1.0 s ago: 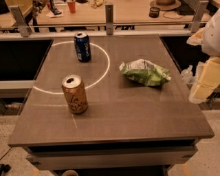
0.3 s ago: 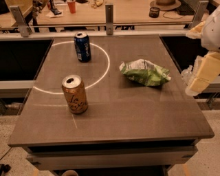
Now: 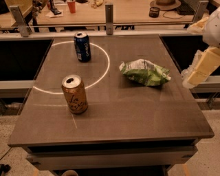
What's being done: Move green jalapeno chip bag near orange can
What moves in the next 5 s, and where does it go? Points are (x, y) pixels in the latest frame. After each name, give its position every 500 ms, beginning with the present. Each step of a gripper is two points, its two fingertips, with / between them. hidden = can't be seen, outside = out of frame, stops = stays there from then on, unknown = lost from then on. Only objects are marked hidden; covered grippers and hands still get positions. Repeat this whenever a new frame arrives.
green jalapeno chip bag: (145, 73) (145, 73) (145, 73) (145, 73) (145, 73) (145, 73) (145, 73) (144, 73) (142, 73) (139, 73) (137, 74)
robot gripper with yellow fingers: (186, 85)/(189, 30) (172, 81)/(181, 36) (164, 80)/(176, 42) (159, 80)/(172, 43) (156, 85)/(171, 49) (153, 90)/(170, 55) (149, 89)/(166, 55) (147, 87)/(159, 60) (144, 85)/(152, 65) (143, 85)/(150, 66) (141, 84)/(148, 66)

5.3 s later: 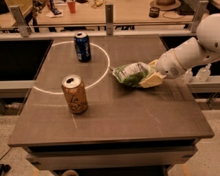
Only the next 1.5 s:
green jalapeno chip bag: (135, 75) (135, 75) (134, 75) (127, 78)
robot gripper with yellow fingers: (141, 84)/(147, 67) (141, 84)/(147, 67) (140, 84)/(146, 67) (134, 87)/(139, 69)

